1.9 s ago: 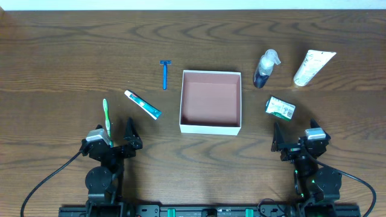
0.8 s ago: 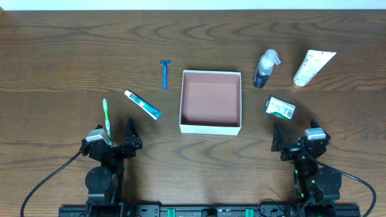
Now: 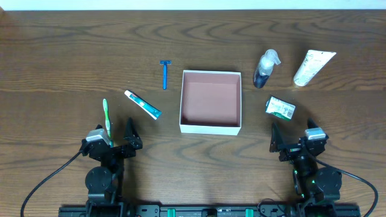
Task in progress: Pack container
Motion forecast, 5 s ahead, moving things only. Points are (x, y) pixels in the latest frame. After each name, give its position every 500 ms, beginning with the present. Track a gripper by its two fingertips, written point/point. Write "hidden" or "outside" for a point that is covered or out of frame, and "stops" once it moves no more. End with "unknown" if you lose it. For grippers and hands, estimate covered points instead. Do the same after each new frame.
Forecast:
white lotion tube: (312, 66) (312, 66) (312, 66) (312, 66) (312, 66) (312, 66) (312, 67) (311, 69) (315, 71) (319, 74) (288, 73)
right gripper: (273, 122)/(309, 118) (284, 102)/(322, 99) (274, 66)/(306, 62) (302, 44)/(326, 60) (312, 37)/(336, 61) (312, 36)/(335, 61) (309, 43)/(328, 64) (310, 54)/(321, 67) (315, 57)/(325, 69) (320, 60)/(328, 71) (288, 63)/(292, 76)

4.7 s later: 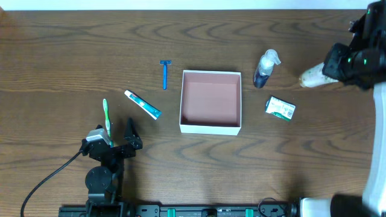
white lotion tube: (323, 74) (264, 73) (206, 72) (200, 76) (198, 77) (196, 77) (196, 78) (195, 78) stops
right gripper: (326, 63)/(329, 76) (263, 64)/(267, 77) (200, 64)/(205, 77) (192, 69)/(202, 78) (189, 72)/(201, 78) (188, 73)/(201, 78) stops

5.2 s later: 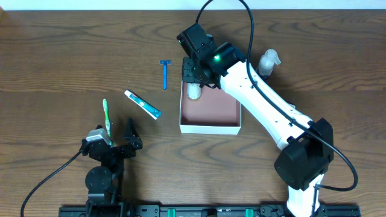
right gripper: (186, 75)/(201, 78) (185, 74)/(201, 79) (185, 74)/(202, 78) (185, 75)/(203, 76) (185, 74)/(204, 74) (221, 49)/(227, 66) (268, 67)/(290, 78) (277, 88)/(305, 98) (266, 96)/(292, 119) (269, 94)/(284, 122) (271, 97)/(281, 125)

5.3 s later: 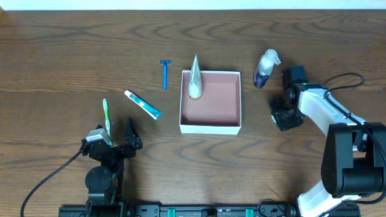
green and white soap packet: (282, 113) (281, 114) (276, 116) (270, 99) (225, 85) (207, 94) (207, 100) (205, 104) (199, 106) (195, 108) (194, 109)
right gripper: (273, 103)/(282, 127) (269, 111)/(286, 126) (266, 118)/(283, 126) (260, 108)/(280, 104) (216, 95)/(235, 92) (198, 103)/(216, 99) (197, 109)/(216, 105) (195, 113)/(213, 109) (190, 114)/(207, 111) (186, 116)/(203, 113) (186, 117)/(203, 114)

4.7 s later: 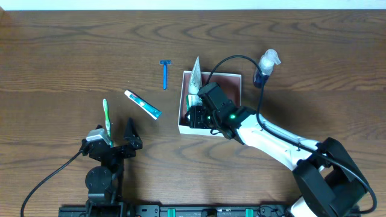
right gripper: (186, 116)/(203, 113) (186, 117)/(203, 114) (186, 117)/(203, 114) (186, 117)/(203, 114) (185, 117)/(204, 114) (184, 118)/(205, 115) (201, 110)/(224, 106) (222, 100)/(247, 95) (241, 89)/(267, 84) (249, 76)/(272, 75) (257, 62)/(278, 65)

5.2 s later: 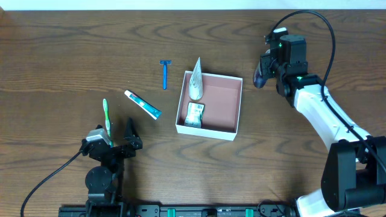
clear pump bottle with blue liquid: (265, 69) (265, 69) (256, 74) (231, 83) (216, 87) (218, 88) (222, 89) (218, 89) (213, 90) (210, 90) (208, 90)
right gripper: (261, 61)/(275, 64) (263, 61)/(275, 65) (256, 63)/(267, 68) (235, 67)/(246, 74) (221, 71)/(231, 78) (215, 77)/(228, 79) (213, 82)/(227, 80) (209, 81)/(223, 80) (205, 81)/(219, 81) (202, 81)/(217, 81) (200, 81)/(214, 80)

